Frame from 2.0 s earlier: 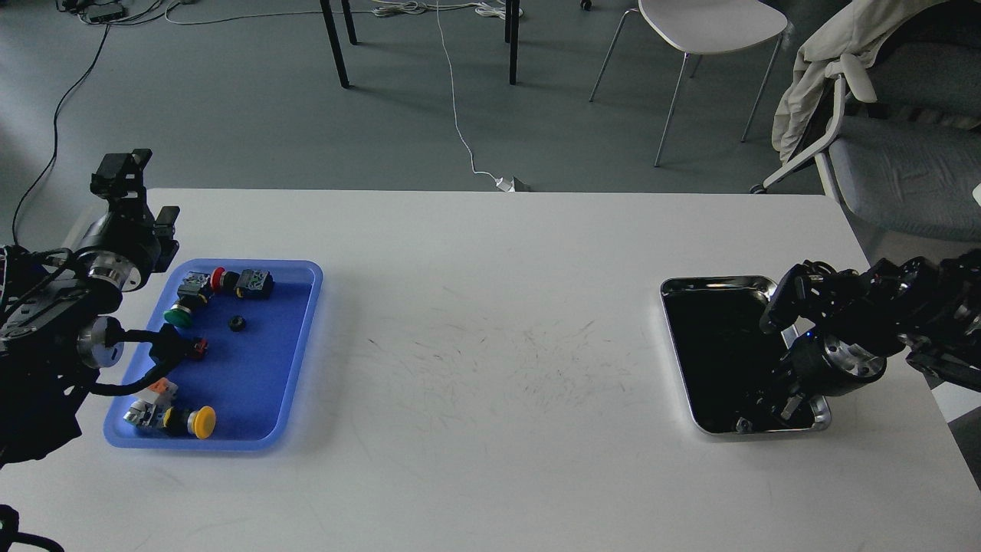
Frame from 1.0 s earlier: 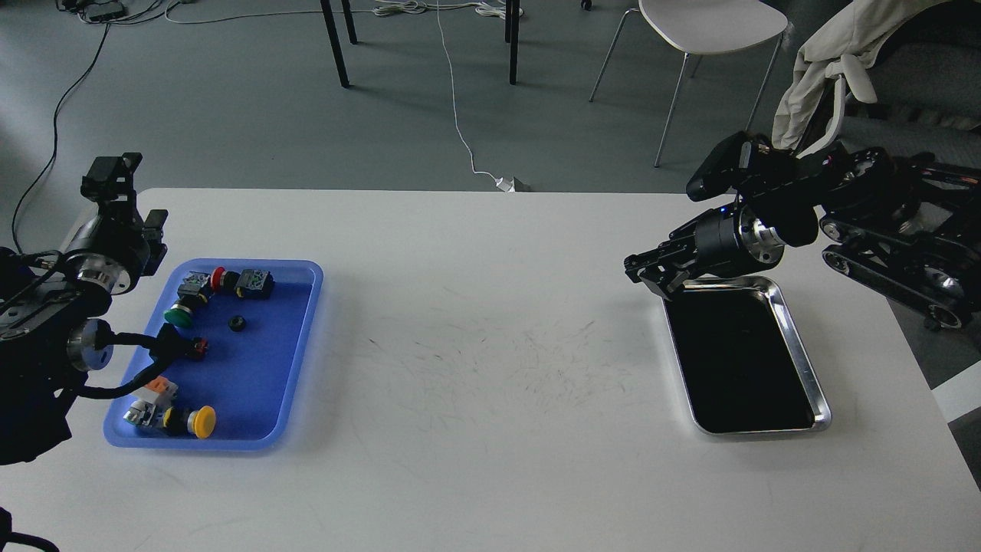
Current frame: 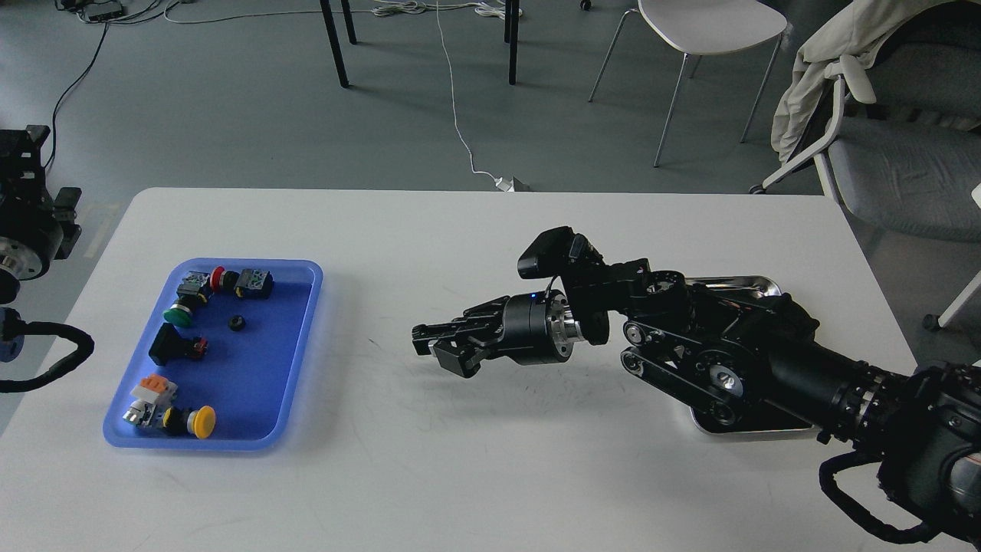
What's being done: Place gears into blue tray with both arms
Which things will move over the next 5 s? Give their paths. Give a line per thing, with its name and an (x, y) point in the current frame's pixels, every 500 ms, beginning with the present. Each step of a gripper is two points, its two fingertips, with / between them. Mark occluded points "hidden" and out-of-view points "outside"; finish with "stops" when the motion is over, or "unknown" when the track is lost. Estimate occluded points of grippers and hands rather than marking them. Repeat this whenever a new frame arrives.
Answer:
small black gear: (420, 340) (437, 360) (447, 360) (452, 361) (455, 362) (448, 362) stops
robot's left gripper: (33, 133)/(66, 189) (14, 115)/(52, 173) (0, 108)/(39, 168) outside/(38, 167) outside/(29, 160) outside/(24, 158) outside/(19, 163) (47, 71)/(69, 134) (207, 139)/(182, 170) (277, 214)/(232, 200) (356, 281)/(320, 235)
robot's right gripper: (423, 342)/(424, 341) (441, 363)/(441, 363) (449, 363)/(450, 363) (449, 362)/(450, 362) (452, 370)/(460, 362) (444, 370)/(471, 347) (449, 226)/(482, 232) (598, 107)/(606, 147) (733, 87)/(718, 137) (789, 108)/(759, 159) (794, 117)/(765, 168)

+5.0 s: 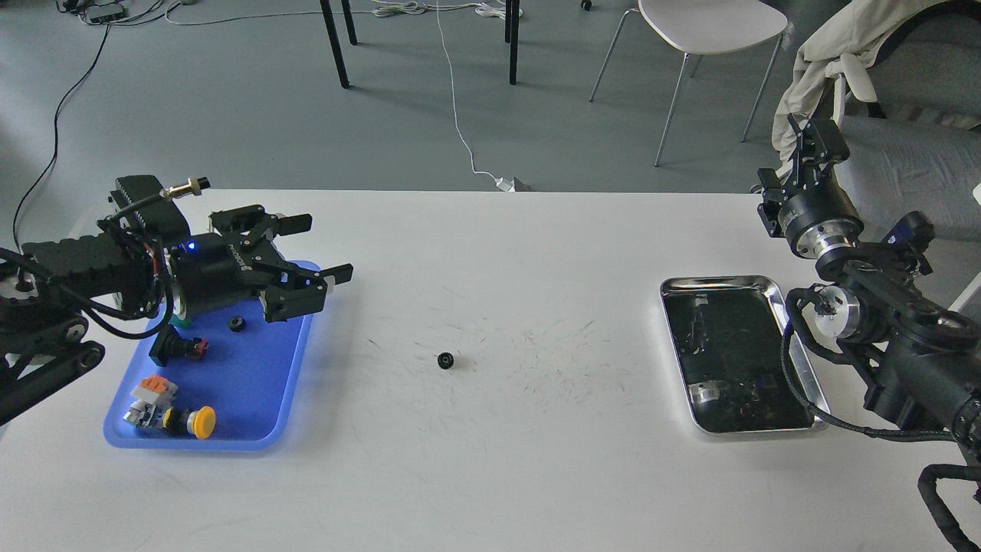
small black gear: (446, 360) (446, 360) (446, 360) (446, 360) (446, 360) (447, 361) (447, 362) (448, 363) (434, 354) (389, 323) (312, 305)
robot's left gripper: (349, 268)/(311, 225) (409, 307)/(379, 254) (469, 342)/(444, 284) (481, 381)/(458, 327) (470, 375)/(451, 330) (463, 369)/(444, 327) (461, 382)/(450, 354) (456, 375)/(448, 355) (449, 370)/(446, 364) (407, 338)/(405, 333) (301, 304)/(298, 299)
robot's right gripper: (793, 116)/(763, 166) (798, 117)/(769, 167) (800, 117)/(771, 168) (827, 118)/(795, 169) (822, 120)/(790, 170) (822, 122)/(790, 172) (822, 123)/(790, 173) (822, 123)/(790, 173) (821, 125)/(789, 175) stops

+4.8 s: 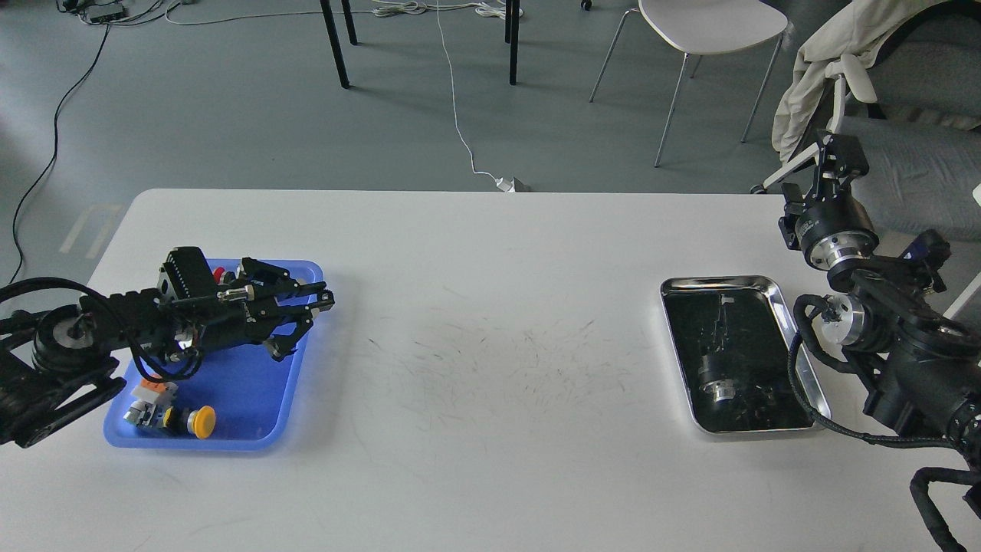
small black gear: (325, 297) (290, 319) (256, 341) (233, 358) (240, 364) stops
robot's left gripper: (337, 303)/(335, 299) (257, 339)/(255, 334) (236, 359)/(233, 355) (239, 365)/(233, 356) (249, 372)/(235, 353) (259, 369)/(237, 340) (194, 214)/(143, 201) (125, 113)/(90, 144) (122, 70)/(135, 126) (145, 73)/(185, 136) (168, 84)/(211, 146)
robot's right gripper: (818, 131)/(787, 181) (817, 132)/(786, 181) (815, 141)/(786, 190) (814, 142)/(785, 191) (813, 143)/(785, 192) (814, 143)/(785, 192) (814, 147)/(785, 196) (805, 144)/(779, 193) (801, 134)/(771, 186) (820, 111)/(770, 164) (797, 126)/(750, 179)

